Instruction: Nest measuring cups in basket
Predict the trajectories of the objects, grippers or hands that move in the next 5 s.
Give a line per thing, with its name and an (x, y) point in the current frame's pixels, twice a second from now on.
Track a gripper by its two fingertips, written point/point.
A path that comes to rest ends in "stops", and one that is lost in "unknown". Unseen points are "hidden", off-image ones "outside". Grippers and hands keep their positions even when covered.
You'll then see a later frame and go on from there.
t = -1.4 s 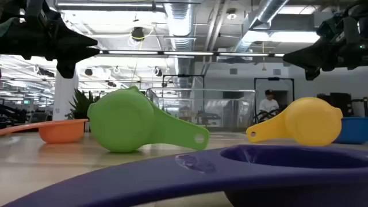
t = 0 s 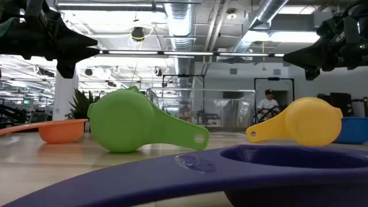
robot's left gripper: (99, 52)/(97, 45) (100, 54)/(100, 45) (100, 58)/(100, 49) (88, 1)/outside outside outside outside (183, 25)/(186, 17) (151, 62)/(154, 58) (120, 100)/(120, 98) (123, 113)/(123, 113)
robot's right gripper: (283, 58)/(283, 59) (284, 54)/(283, 55) (283, 56)/(283, 58) (285, 29)/(285, 32) (284, 35)/(283, 37) (283, 52)/(283, 54) (305, 23)/(304, 25) (298, 51)/(298, 52) (313, 71)/(313, 71) (309, 69)/(309, 70) (308, 69)/(308, 69)

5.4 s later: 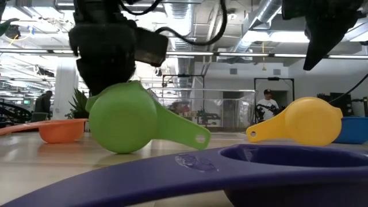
green measuring cup: (137, 120) (122, 133) (128, 133) (133, 132) (137, 132) stops
robot's left gripper: (117, 131)/(117, 131) (129, 123)/(129, 120) (164, 87)/(167, 83) (161, 87)/(164, 84) (163, 87)/(165, 84) (167, 84)/(171, 84) (167, 44)/(169, 43) (158, 14)/(161, 9) (156, 14)/(159, 9) (135, 4)/outside (129, 11)/(130, 8)
robot's right gripper: (306, 68)/(306, 68) (302, 68)/(302, 68) (311, 87)/(311, 87) (302, 111)/(303, 111) (295, 104)/(295, 104) (273, 81)/(273, 82) outside outside outside outside (248, 6)/(247, 8)

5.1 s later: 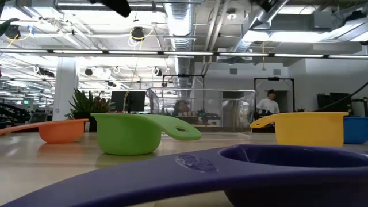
robot's left gripper: (128, 18)/(130, 15) (150, 32)/(156, 27) (165, 38)/(166, 32) (166, 43)/(167, 39) (167, 43)/(166, 39) (164, 44)/(163, 41) (168, 37)/(167, 32) stops
robot's right gripper: outside outside/(316, 1) outside outside outside outside outside outside outside outside outside

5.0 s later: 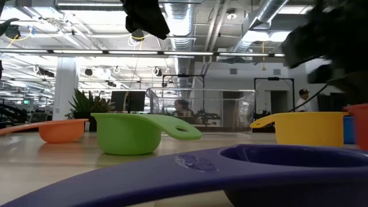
yellow measuring cup: (305, 128) (250, 128) (217, 128) stops
red measuring cup: (364, 125) (312, 126) (263, 125) stops
robot's left gripper: (166, 38)/(168, 34) (164, 40)/(166, 36) (164, 40)/(166, 36) (200, 32)/(203, 24) (261, 39)/(264, 33) (270, 84)/(272, 82) (249, 106)/(250, 106) (259, 82)/(263, 80) (227, 32)/(227, 28) (186, 17)/(185, 16) (176, 1)/(176, 1)
robot's right gripper: outside (288, 133)/(288, 133) (239, 106)/(239, 107) outside outside outside outside outside outside (351, 75)/(351, 75) (341, 107)/(341, 107)

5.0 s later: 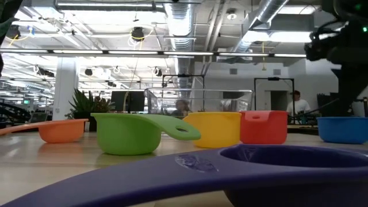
blue measuring cup: (345, 130) (345, 130) (342, 131) (340, 131) (338, 131) (348, 131) (358, 132) stops
robot's left gripper: (176, 1)/(176, 1) outside outside outside outside outside outside outside outside outside (364, 96)/(360, 114)
robot's right gripper: (341, 107)/(341, 107) (339, 121)/(340, 121) (328, 114)/(328, 114) (305, 55)/(305, 55) (320, 100)/(320, 100) (315, 124)/(316, 124) (330, 104)/(330, 104) outside outside outside outside

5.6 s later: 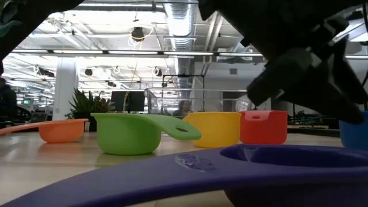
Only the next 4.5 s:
blue measuring cup: (361, 132) (357, 131) (352, 112) (345, 43) (298, 35) (265, 46) (260, 73) (264, 97) (266, 119) (266, 121)
robot's left gripper: outside/(366, 124) outside (352, 133)/(351, 135) outside outside (281, 36)/(281, 36) (287, 67)/(287, 67) (287, 71)/(289, 70) (279, 74)/(291, 67) (189, 78)/(189, 77)

